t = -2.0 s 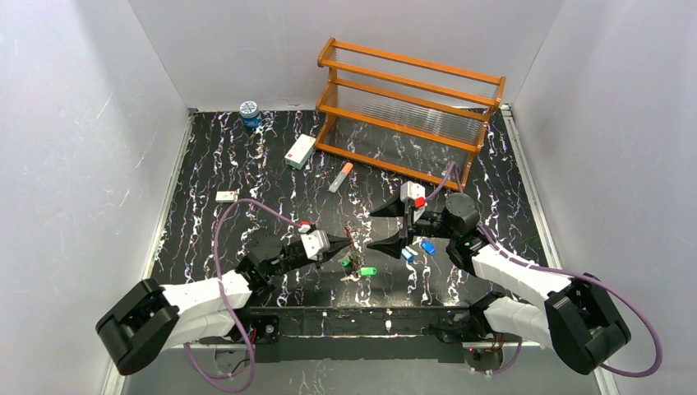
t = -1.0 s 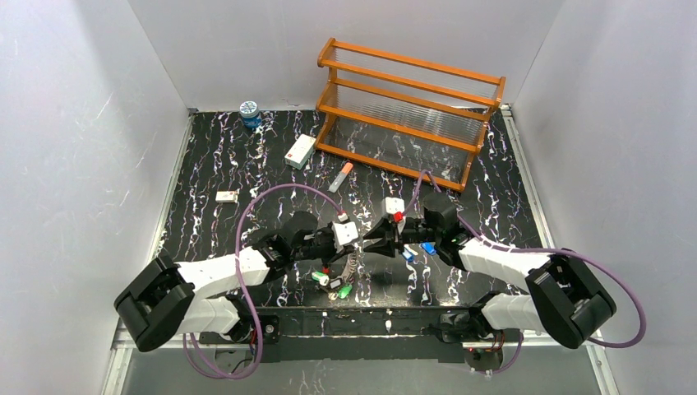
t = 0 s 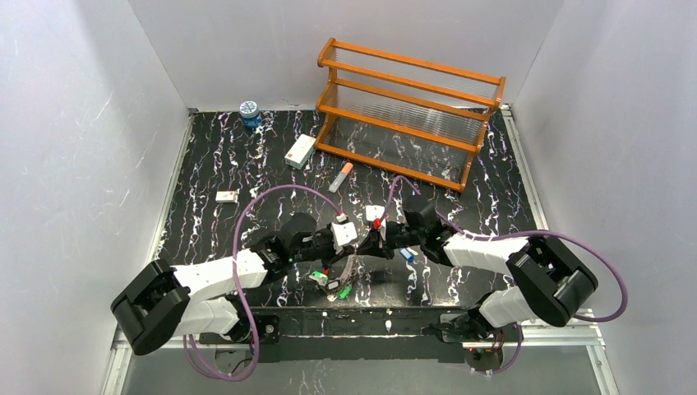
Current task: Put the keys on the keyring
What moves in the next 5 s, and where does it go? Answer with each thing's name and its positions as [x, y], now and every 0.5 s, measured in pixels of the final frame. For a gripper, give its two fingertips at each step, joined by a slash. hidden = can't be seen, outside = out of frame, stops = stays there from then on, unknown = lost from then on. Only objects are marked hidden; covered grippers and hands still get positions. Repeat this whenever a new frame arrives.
robot's right gripper: [356, 251]/[356, 251] [357, 251]/[357, 251] [354, 251]/[354, 251] [353, 250]/[353, 250] [353, 251]/[353, 251] [353, 252]/[353, 252] [354, 260]/[353, 242] [354, 246]/[361, 215] [360, 230]/[375, 212] [378, 223]/[397, 219] [389, 232]/[410, 233]

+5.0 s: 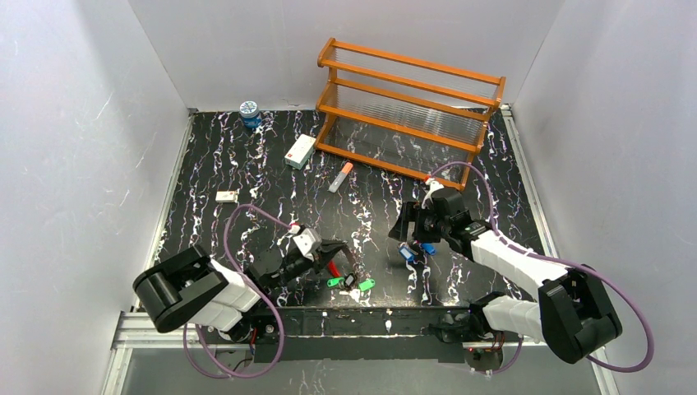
key with blue tag: [427, 247] [427, 247] [427, 247] [427, 247] [427, 247] [424, 246] [417, 243] [406, 239] [383, 240] [362, 248] [357, 251]
robot's right gripper: [390, 233]/[412, 234] [409, 231]/[428, 234] [424, 231]/[432, 233] [423, 234]/[427, 235] [423, 232]/[427, 233] [423, 236]/[424, 237] [421, 233]/[421, 233] [407, 229]/[407, 229] [378, 232]/[378, 232] [359, 238]/[359, 238] [352, 241]/[352, 241]

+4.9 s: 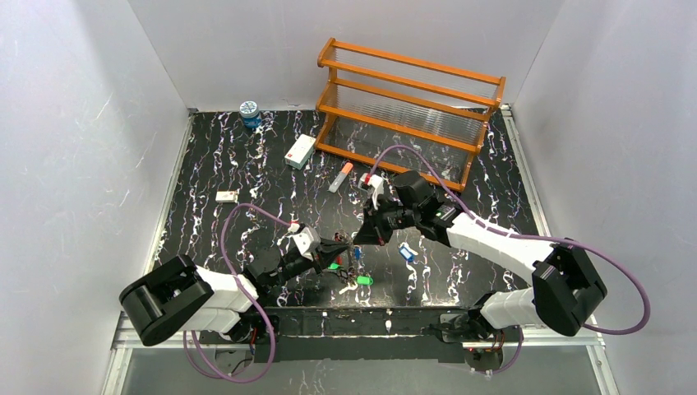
robot's right gripper: [353, 241]/[353, 241] [350, 241]/[350, 241] [348, 239]/[348, 239] [351, 234]/[351, 234] [352, 234]/[352, 234] [353, 242]/[358, 235] [355, 246]/[362, 234] [364, 264]/[367, 245] [360, 260]/[361, 246] [353, 256]/[353, 252] [354, 253]/[354, 253]

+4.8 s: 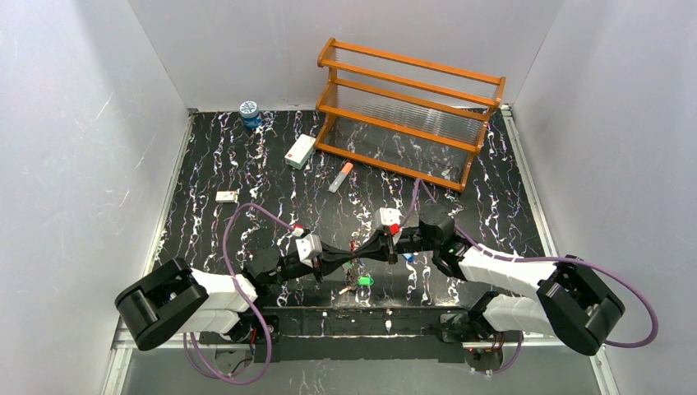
key with blue tag: hidden hidden [372, 270] [370, 270] [367, 269] [362, 266] [359, 263] [360, 262] [363, 263] [366, 266] [367, 268]

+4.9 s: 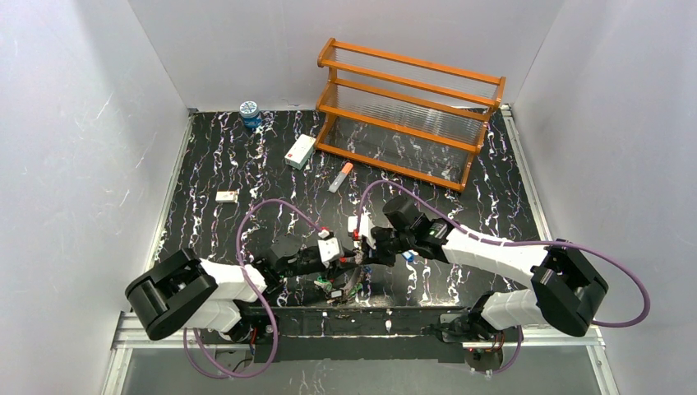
robot's right gripper: [362, 261]/[362, 261] [361, 261]/[361, 261] [360, 262]/[360, 253] [367, 252]/[369, 237] [362, 256]/[362, 246] [359, 255]/[359, 252] [358, 252]/[358, 252] [358, 252]/[358, 252] [358, 265]/[358, 265] stops

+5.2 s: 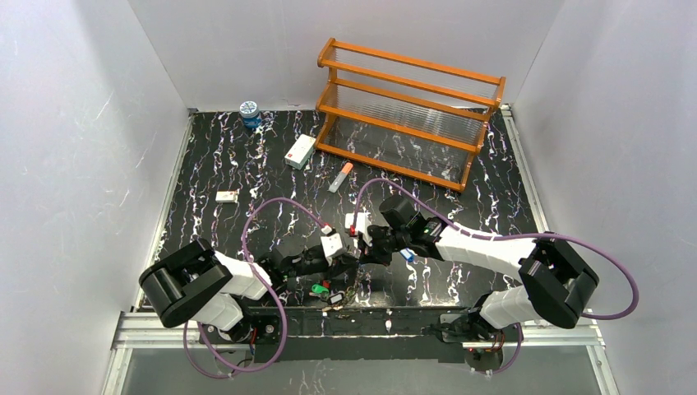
robot's left gripper: [359, 261]/[359, 263] [358, 260]/[359, 262] [354, 255]/[355, 257] [354, 253]/[355, 255] [354, 254]/[355, 256] [354, 251]/[356, 258] [349, 249]/[353, 260] [351, 253]/[354, 261] [355, 257]/[357, 262] [353, 256]/[354, 258] [349, 255]/[349, 257]
robot's right gripper: [358, 261]/[358, 261] [359, 260]/[359, 260] [359, 257]/[360, 245] [360, 256]/[359, 244] [356, 259]/[355, 251] [354, 253]/[354, 253] [358, 254]/[358, 254] [355, 260]/[355, 260] [355, 260]/[355, 260] [354, 258]/[354, 258] [355, 261]/[356, 246]

